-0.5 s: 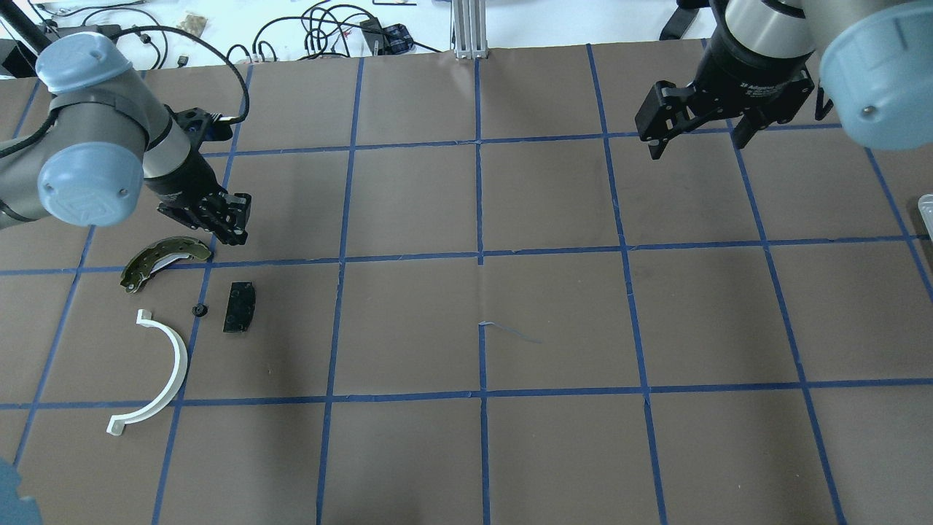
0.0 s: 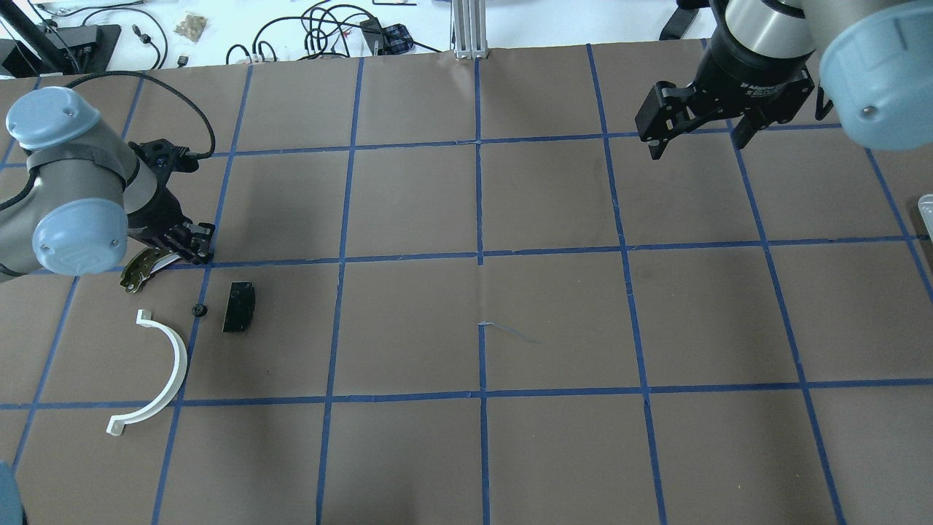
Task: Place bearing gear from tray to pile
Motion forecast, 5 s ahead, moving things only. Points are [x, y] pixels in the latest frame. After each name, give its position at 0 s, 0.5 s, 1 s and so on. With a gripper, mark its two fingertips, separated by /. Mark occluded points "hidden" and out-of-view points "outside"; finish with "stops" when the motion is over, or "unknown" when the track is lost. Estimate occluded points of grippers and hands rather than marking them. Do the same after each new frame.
small black bearing gear: [203, 258] [201, 275] [199, 291] [199, 303] [203, 300] [211, 290] stops
robot's left gripper: [186, 264]/[200, 265] [182, 288]/[195, 289] [189, 304]/[202, 305] [188, 301]/[201, 302] [183, 300]/[205, 301] [163, 290]/[211, 294] [167, 253]/[219, 258] [192, 186]/[253, 182] [236, 150]/[306, 146] [237, 171]/[311, 169] [235, 172]/[309, 169]

